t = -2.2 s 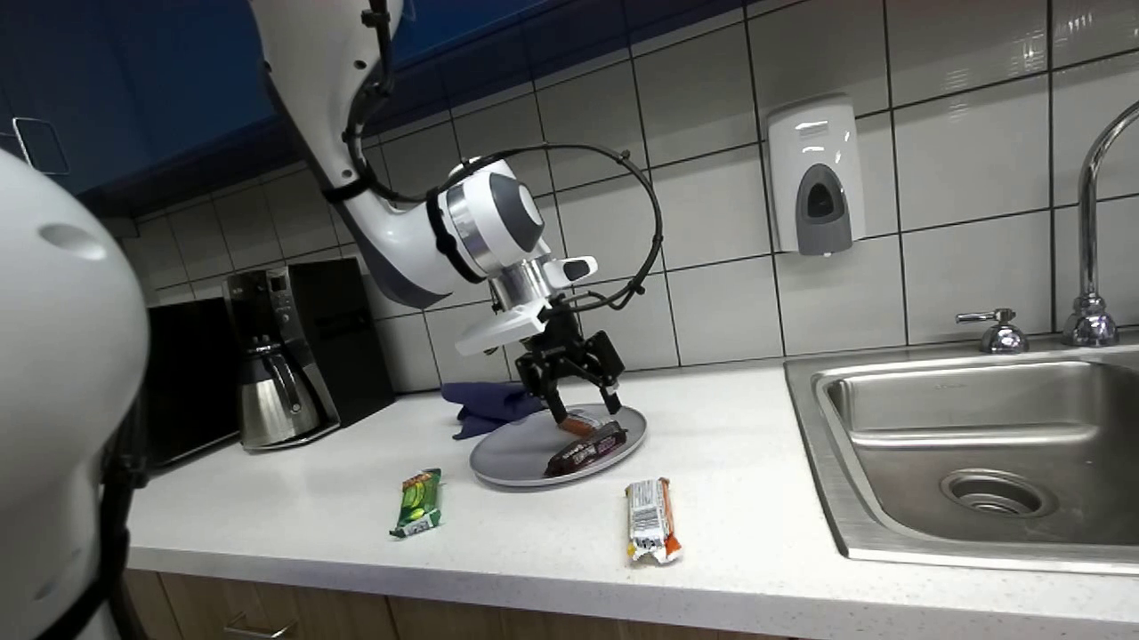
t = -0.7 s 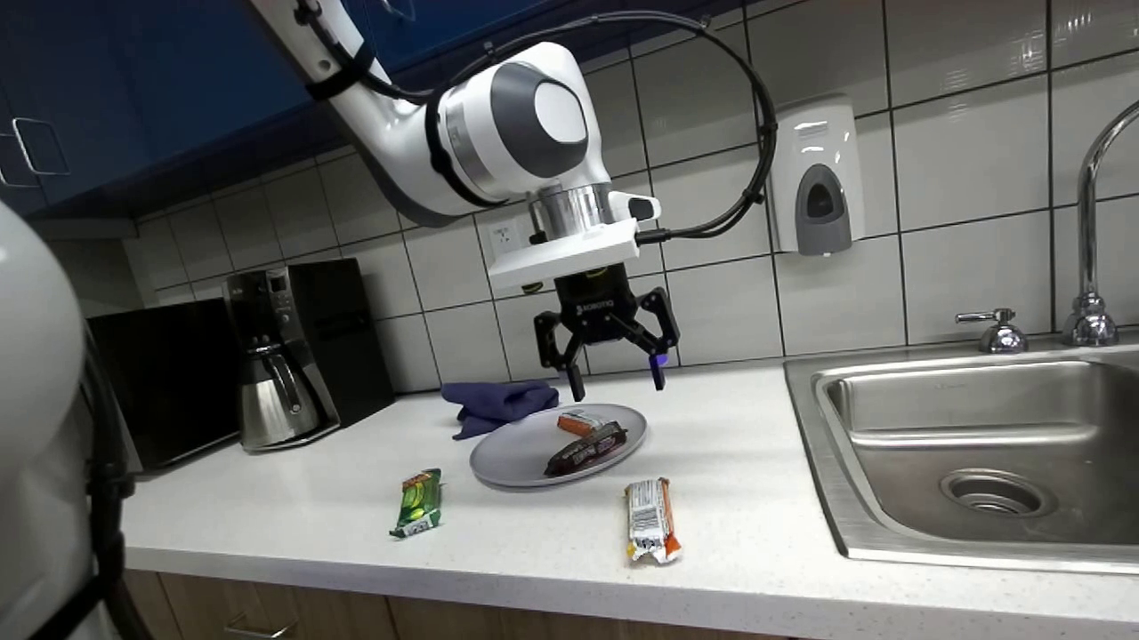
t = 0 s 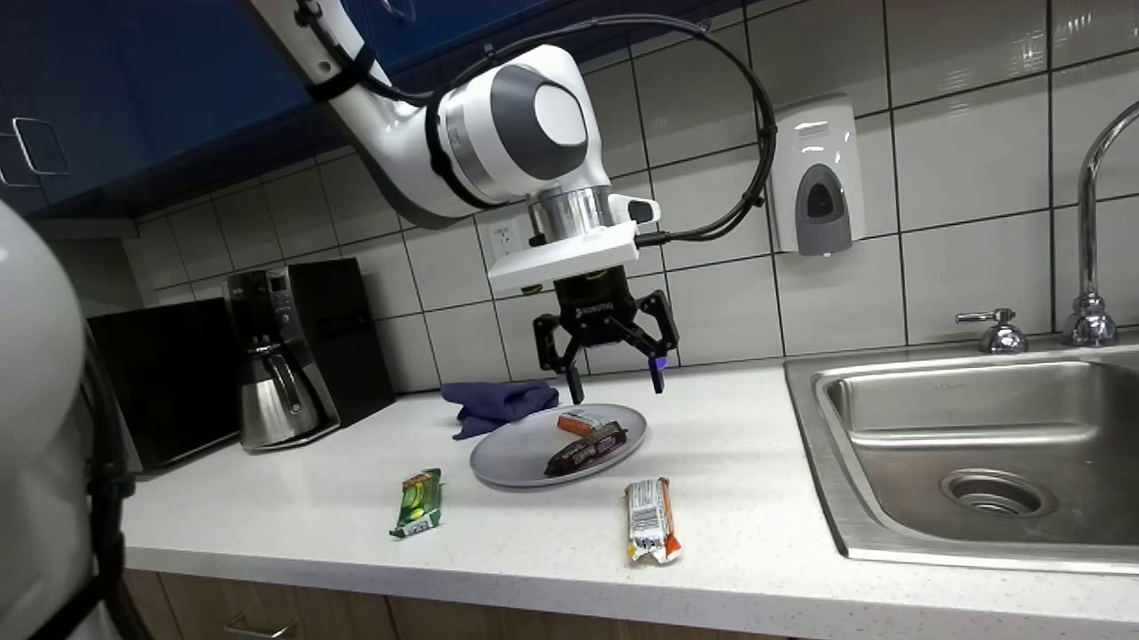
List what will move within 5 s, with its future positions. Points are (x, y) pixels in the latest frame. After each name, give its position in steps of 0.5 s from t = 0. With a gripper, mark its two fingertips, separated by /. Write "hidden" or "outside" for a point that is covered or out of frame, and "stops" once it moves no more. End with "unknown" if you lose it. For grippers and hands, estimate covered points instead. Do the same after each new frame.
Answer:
white and orange snack bar: (651, 521) (651, 521) (651, 521) (651, 521) (650, 521) (650, 521) (640, 499) (626, 465) (599, 445) (576, 435) (562, 437)
gripper: (658, 391)/(583, 403) (651, 423)/(572, 434) (657, 446)/(576, 455) (681, 472)/(597, 480) (690, 499)/(606, 506) (679, 515)/(627, 518) (673, 509)/(635, 513) (652, 467)/(617, 472) (618, 440)/(585, 446) (596, 423)/(566, 429) (576, 425)/(548, 429)

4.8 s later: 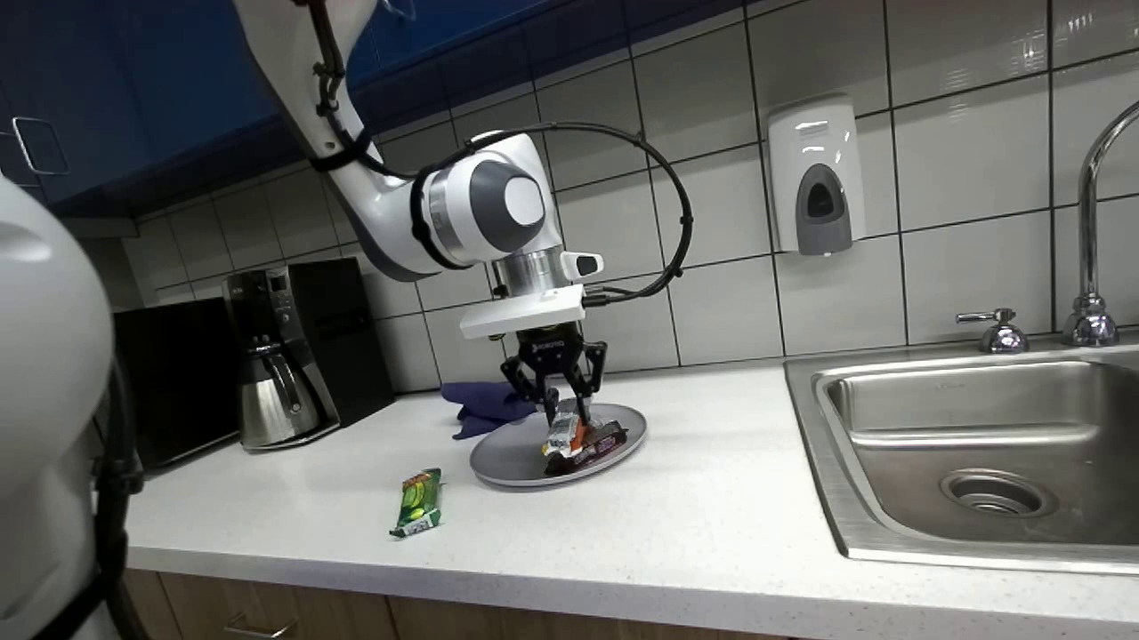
white and orange snack bar: (566, 434) (557, 442) (547, 450) stops
gripper: (585, 422)/(556, 427) (563, 425)/(537, 428) (559, 438)/(534, 440) (566, 445)/(532, 446) (565, 421)/(510, 424) (534, 401)/(474, 405) (503, 406)/(434, 414) (483, 414)/(410, 422) (484, 414)/(411, 423) (466, 424)/(392, 434) (455, 450)/(381, 464)

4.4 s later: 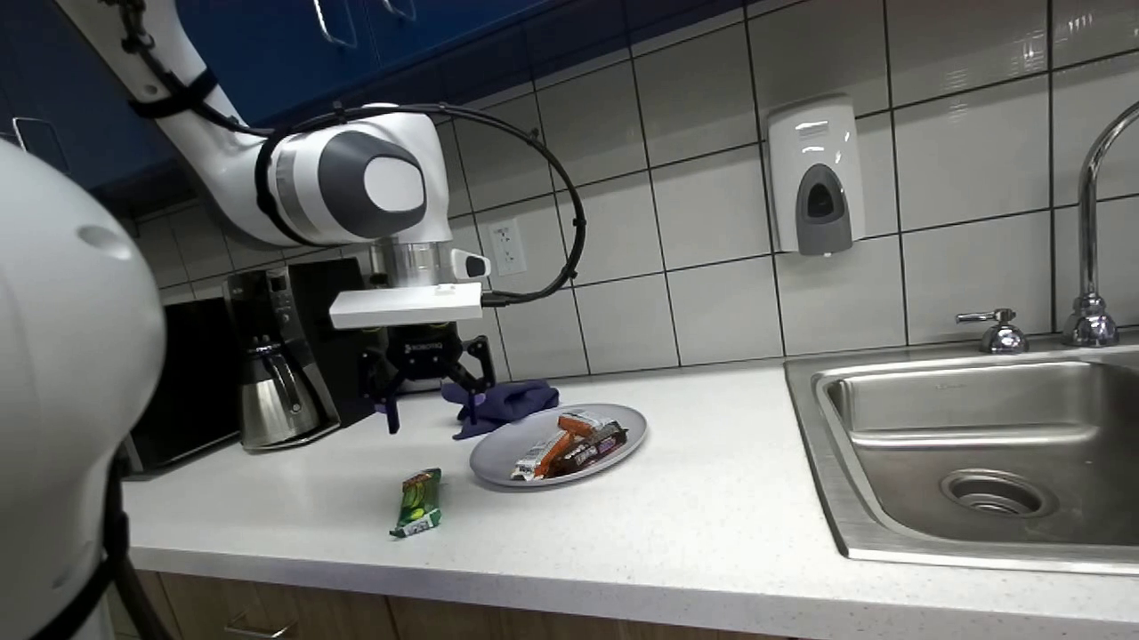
green snack bar: (418, 503) (418, 503) (418, 503) (418, 503) (418, 503) (418, 503) (418, 503) (419, 493) (429, 474) (462, 444) (492, 433)
gripper: (472, 421)/(399, 430) (453, 444)/(378, 457) (458, 470)/(385, 486) (451, 480)/(381, 496) (451, 485)/(382, 500) (452, 486)/(384, 500) (444, 494)/(395, 504) (435, 497)/(404, 503) (443, 468)/(413, 475) (483, 437)/(455, 443) (513, 427)/(487, 432)

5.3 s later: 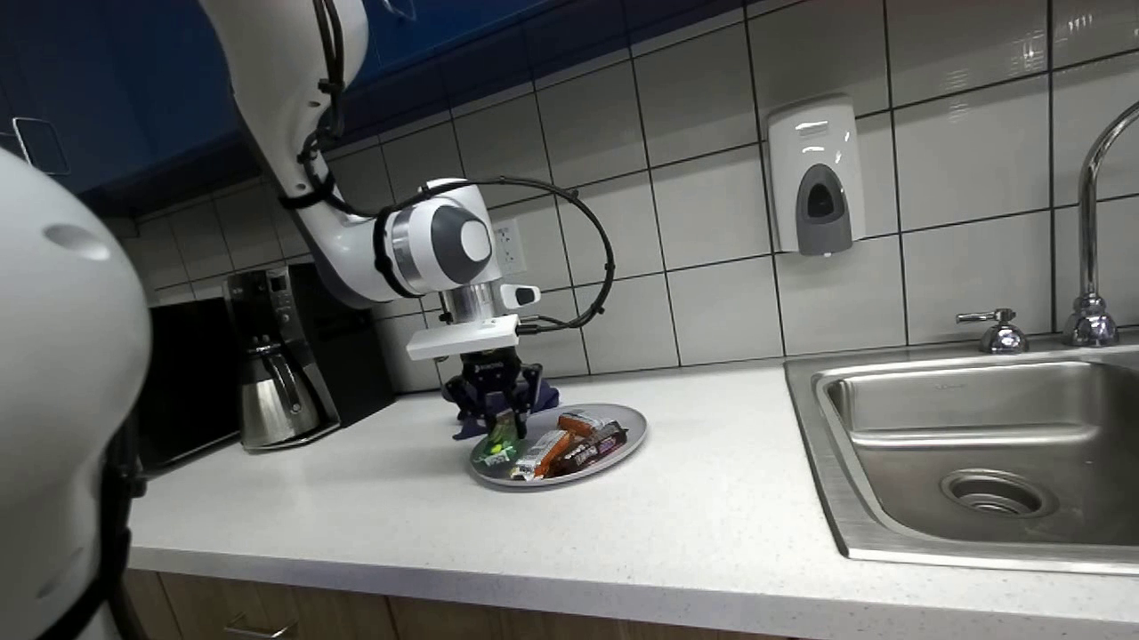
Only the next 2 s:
gripper: (521, 435)/(495, 439) (531, 435)/(493, 440) (519, 416)/(463, 425) (520, 398)/(463, 409) (531, 383)/(471, 394)

